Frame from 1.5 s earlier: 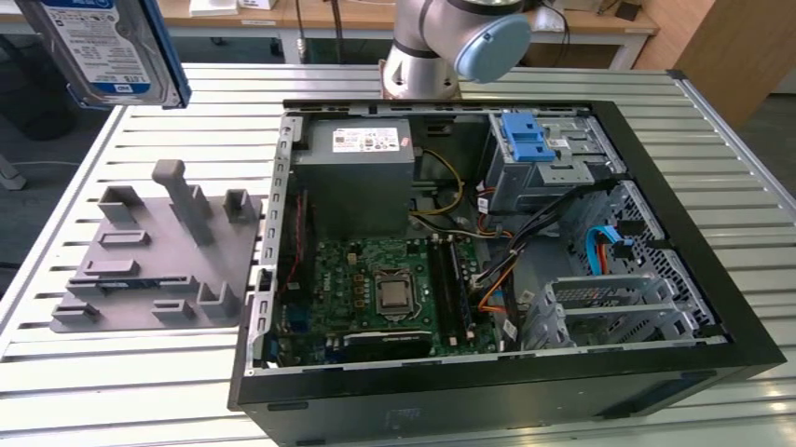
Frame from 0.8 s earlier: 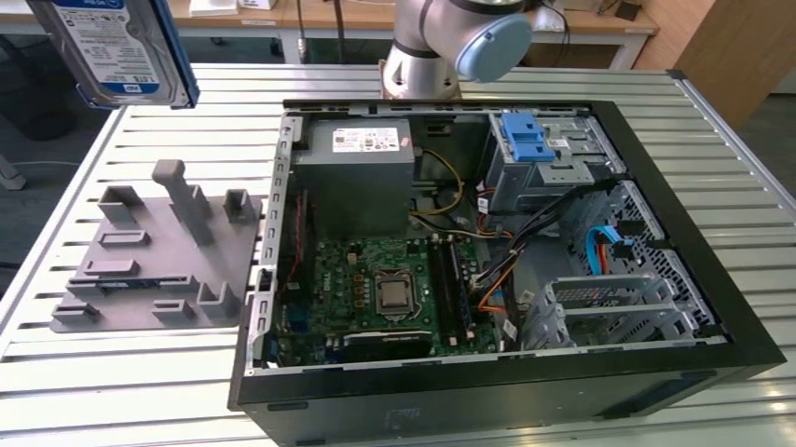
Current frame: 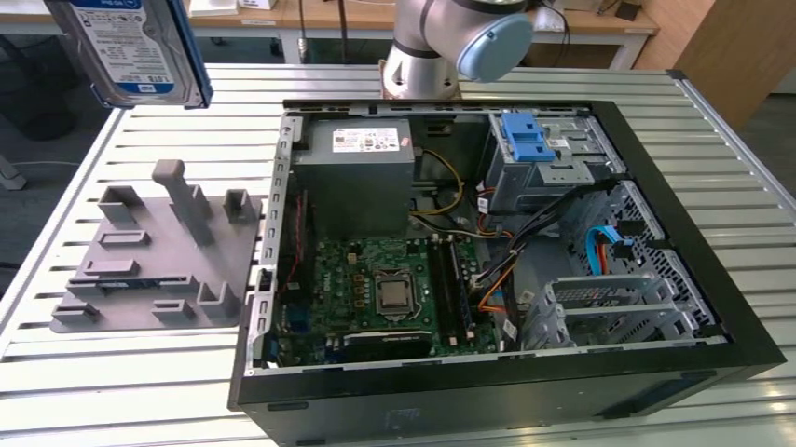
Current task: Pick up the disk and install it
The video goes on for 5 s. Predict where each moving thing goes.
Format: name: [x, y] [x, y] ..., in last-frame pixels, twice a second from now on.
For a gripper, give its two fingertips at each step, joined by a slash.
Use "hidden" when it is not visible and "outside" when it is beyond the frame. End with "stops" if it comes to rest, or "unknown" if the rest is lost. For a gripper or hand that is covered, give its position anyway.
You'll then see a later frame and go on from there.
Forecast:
hard disk in blue caddy: [124, 30] [135, 30] [145, 30] [155, 30] [168, 30] [186, 30] [211, 30] [228, 30] [228, 31] [226, 38] [223, 51]
gripper: outside/[70, 0] outside/[77, 1] outside/[86, 1] outside/[101, 1] outside/[117, 2] outside/[142, 2] outside/[168, 3] outside/[185, 3] outside/[185, 4] outside/[182, 11] [185, 10]/[176, 25]

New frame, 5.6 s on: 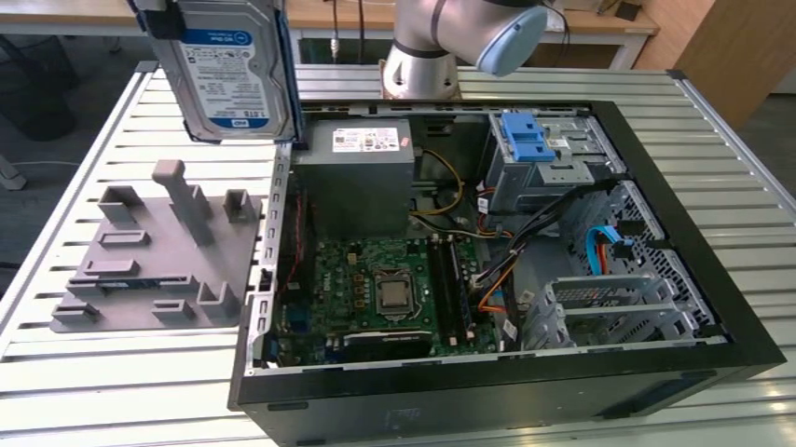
hard disk in blue caddy: [228, 65] [246, 66] [267, 67] [289, 68] [300, 73] [302, 82] [320, 84] [337, 87] [354, 89] [368, 95] [382, 100]
gripper: [186, 21]/[176, 37] [207, 23]/[199, 40] [234, 25]/[227, 41] [260, 26]/[254, 42] [266, 29]/[261, 45] [265, 38]/[260, 56] [269, 45]/[264, 63] [295, 47]/[291, 65] [323, 48]/[321, 66] [334, 52]/[333, 70] [340, 61]/[338, 80]

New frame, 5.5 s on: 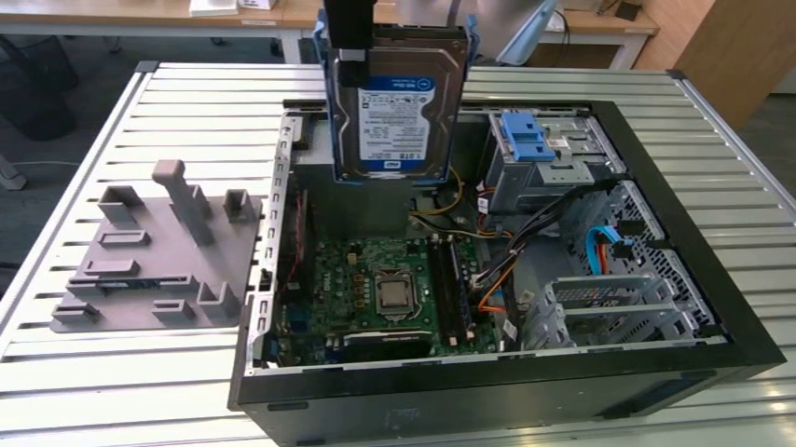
hard disk in blue caddy: [396, 106] [399, 106] [400, 107] [402, 107] [408, 107] [420, 108] [432, 112] [437, 114] [439, 115] stops
gripper: [362, 66]/[362, 85] [365, 66]/[364, 85] [365, 66]/[364, 85] [365, 66]/[364, 86] [367, 67]/[366, 86] [384, 68]/[385, 87] [398, 72]/[399, 91] [399, 73]/[401, 93] [401, 75]/[403, 94] stops

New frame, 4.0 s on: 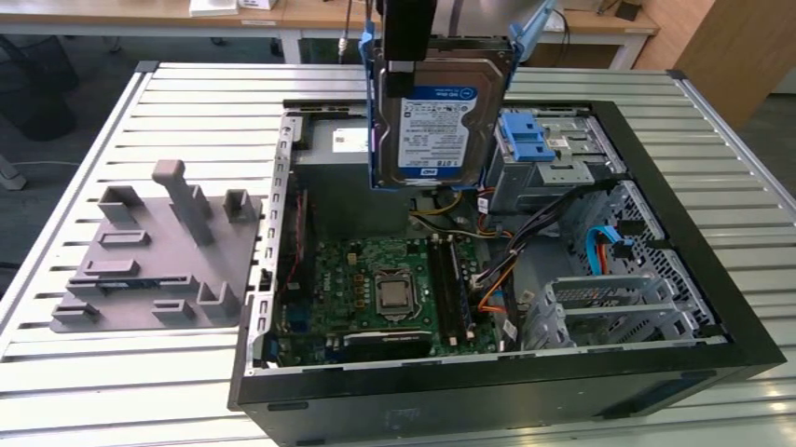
hard disk in blue caddy: [439, 115] [440, 118] [442, 121] [443, 123] [445, 126] [448, 137] [455, 151] [466, 156] [472, 164] [481, 176] [496, 188]
gripper: [401, 75]/[403, 94] [403, 76]/[404, 96] [404, 78]/[406, 97] [406, 79]/[408, 99] [406, 84]/[408, 104] [409, 100]/[411, 122] [415, 110]/[418, 132] [428, 113]/[432, 136] [431, 121]/[435, 144] [434, 138]/[438, 163] [453, 143]/[459, 170]

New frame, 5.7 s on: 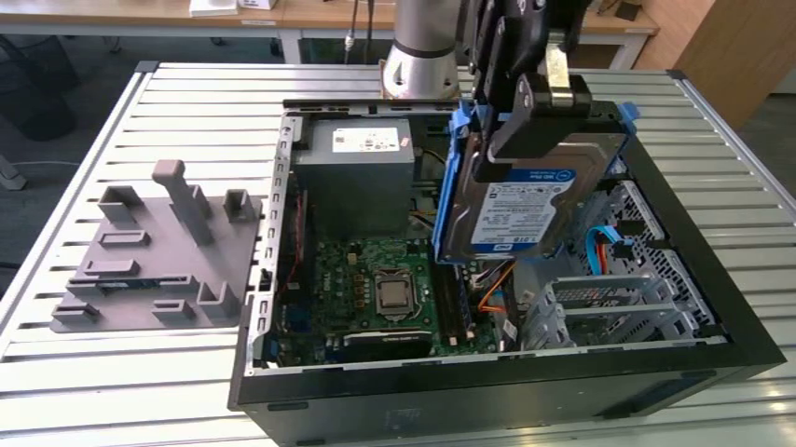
hard disk in blue caddy: [526, 194] [532, 206] [538, 211] [540, 212] [540, 212] [553, 217] [566, 221] [580, 225] [593, 229] [606, 231] [618, 232]
gripper: [485, 148]/[492, 174] [491, 163]/[498, 191] [497, 167]/[505, 195] [497, 167]/[505, 195] [497, 167]/[505, 195] [500, 170]/[508, 199] [509, 177]/[517, 207] [521, 185]/[531, 215] [544, 188]/[555, 218] [573, 188]/[585, 217] [593, 188]/[607, 217]

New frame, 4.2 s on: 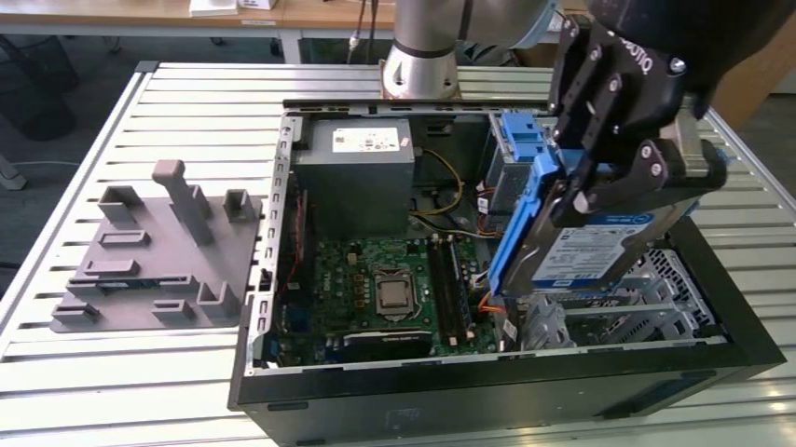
hard disk in blue caddy: [598, 231] [611, 232] [623, 233] [635, 234] [645, 236] [656, 238] [660, 238] [660, 238] [663, 238] [668, 238] [671, 241]
gripper: [556, 188]/[567, 218] [583, 187]/[596, 217] [594, 188]/[608, 217] [597, 189]/[611, 219] [608, 191]/[623, 221] [619, 193]/[635, 223] [624, 194]/[640, 224] [624, 194]/[640, 224] [624, 194]/[640, 224] [630, 194]/[646, 224] [641, 195]/[657, 224]

